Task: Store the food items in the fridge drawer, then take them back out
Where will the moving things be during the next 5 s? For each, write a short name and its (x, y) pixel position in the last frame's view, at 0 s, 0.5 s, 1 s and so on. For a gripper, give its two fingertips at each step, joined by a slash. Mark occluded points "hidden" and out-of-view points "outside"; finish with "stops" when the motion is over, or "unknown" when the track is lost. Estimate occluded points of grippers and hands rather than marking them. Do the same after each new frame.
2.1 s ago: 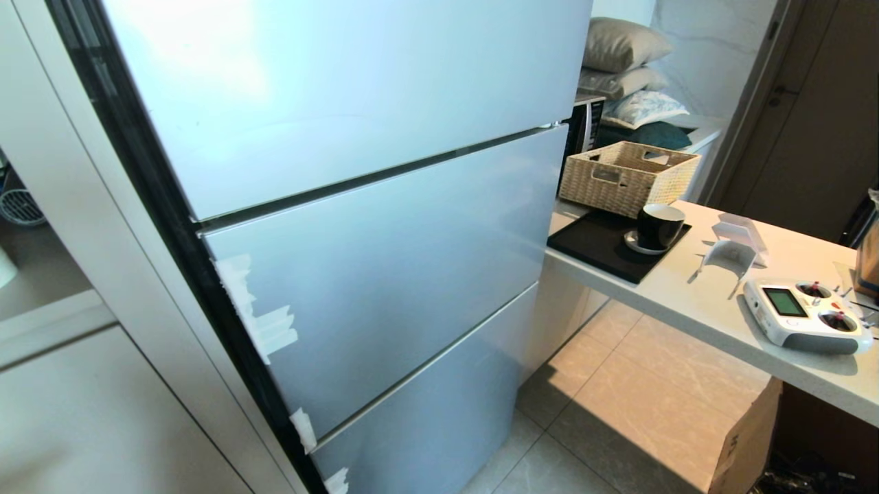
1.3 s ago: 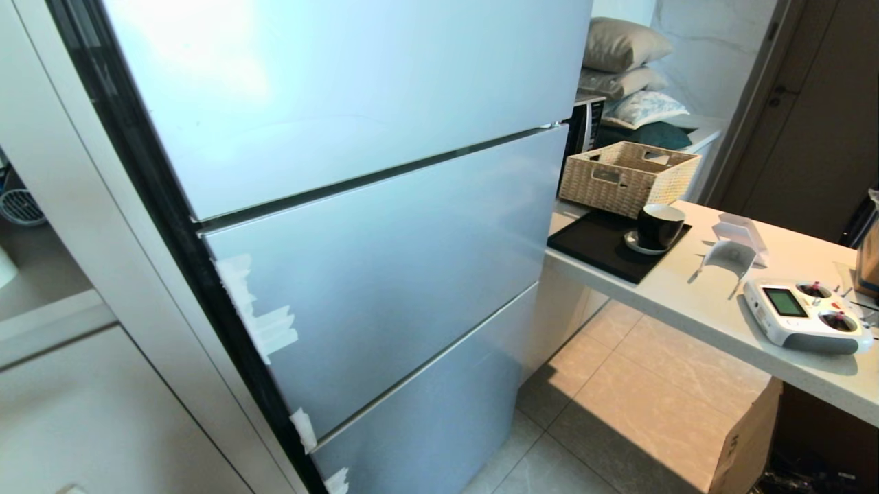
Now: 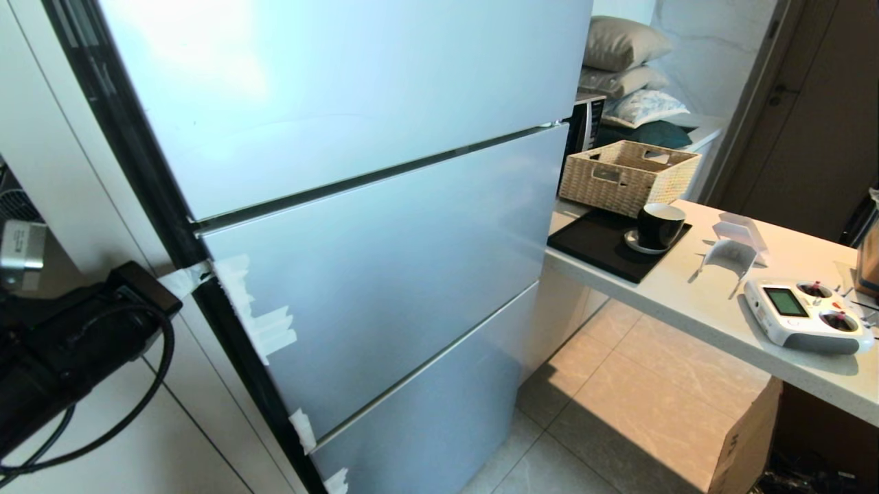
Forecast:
silver middle fridge door: (402, 268) (402, 268) (402, 268) (403, 268) (406, 271) (408, 281) (426, 308) (507, 332) (653, 330) (705, 303) (709, 277)
left gripper: (209, 265)/(211, 273) (219, 275)/(222, 283) (222, 284)/(225, 293) (226, 293)/(229, 301) (234, 300)/(237, 308) (252, 325)/(254, 333) (282, 381)/(285, 392) (277, 409)/(281, 423) (228, 357)/(233, 366) outside outside

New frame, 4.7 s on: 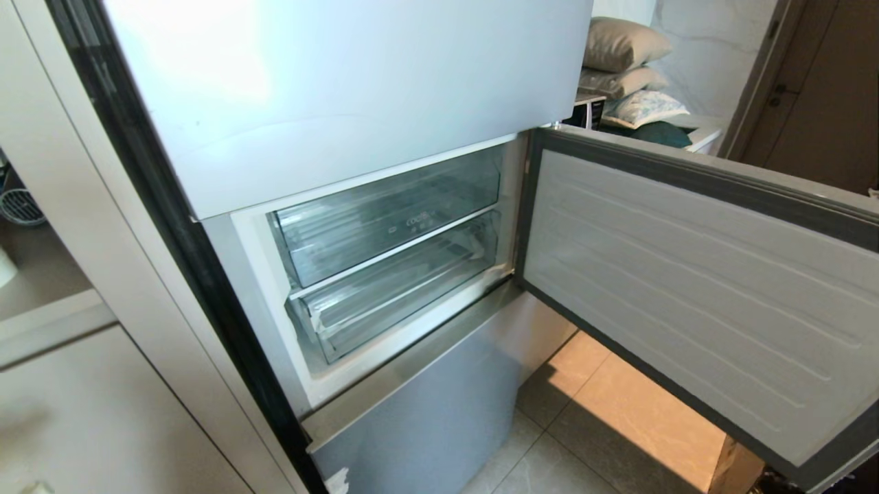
silver middle fridge door: (711, 287) (706, 269) (707, 273) (709, 278) (753, 294) (819, 322) (849, 336) hidden hidden hidden hidden
clear plastic fridge drawer: (398, 285) (398, 285) (398, 285) (399, 285) (452, 284) (565, 289) (679, 308) (739, 325) stops
right gripper: outside outside outside outside outside outside outside outside (813, 441)/(834, 432) (661, 377)/(704, 367) (614, 344)/(669, 331)

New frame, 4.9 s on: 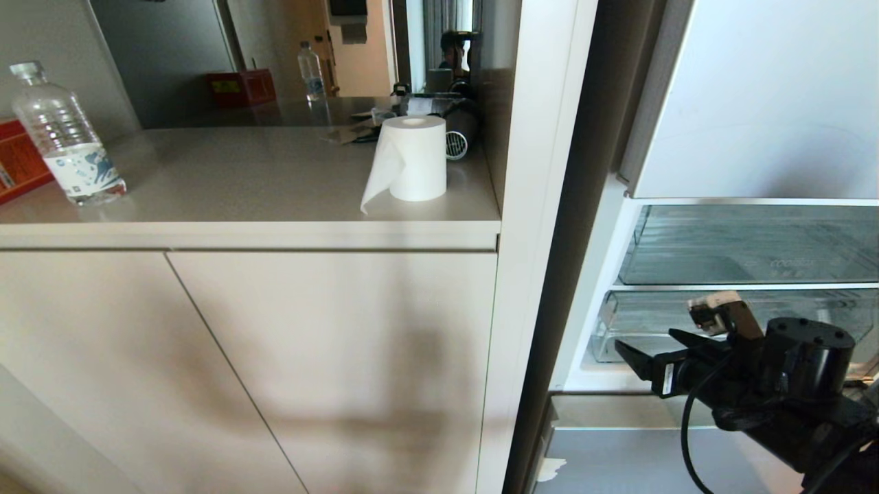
clear plastic fridge drawer: (739, 325) (739, 325) (739, 325) (739, 325) (739, 325) (743, 332) (749, 343) (755, 355) (757, 357) (758, 360) (764, 373)
right gripper: (615, 344)/(670, 332) (607, 338)/(662, 326) (598, 332)/(654, 321) (597, 327)/(638, 319) (600, 324)/(617, 319) (612, 337)/(626, 331) (628, 362)/(656, 351) (645, 386)/(685, 371) (675, 362)/(698, 351) (702, 338)/(705, 334) (702, 369)/(705, 365)

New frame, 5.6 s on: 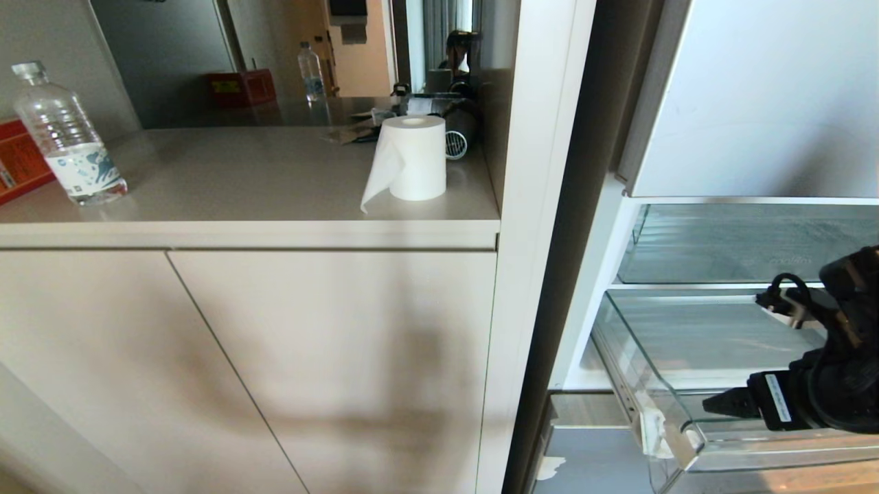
clear plastic fridge drawer: (772, 390) (775, 396) (778, 402) (780, 408) (780, 408) (780, 408) (780, 408) (763, 402) (660, 381) (535, 357) (449, 344)
right gripper: (703, 406)/(706, 402) (715, 381)/(718, 377) (727, 356)/(729, 352) (736, 336)/(739, 332) outside outside outside outside outside outside outside

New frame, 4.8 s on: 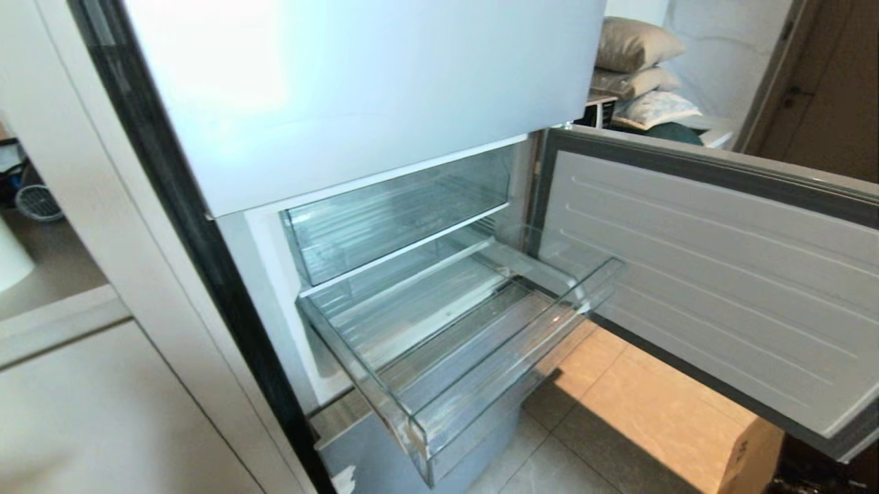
silver middle fridge door: (722, 279) (697, 269) (672, 259) stops
clear plastic fridge drawer: (460, 343) (432, 346) (405, 348) stops

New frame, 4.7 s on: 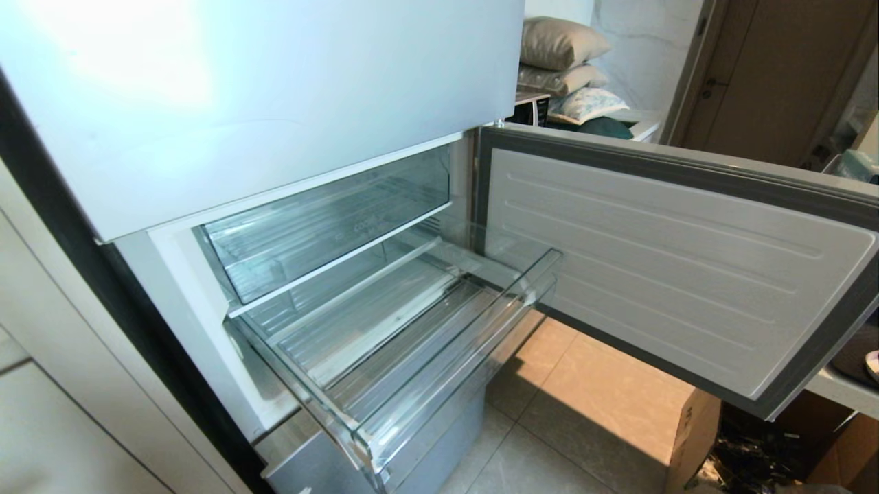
silver middle fridge door: (669, 258) (669, 258) (669, 258) (669, 258) (669, 258) (669, 258) (675, 261) (700, 271) (775, 292) (832, 295) (847, 298)
clear plastic fridge drawer: (401, 349) (401, 349) (401, 349) (401, 349) (401, 349) (401, 349) (408, 348) (434, 344) (539, 349) (666, 370) (696, 375)

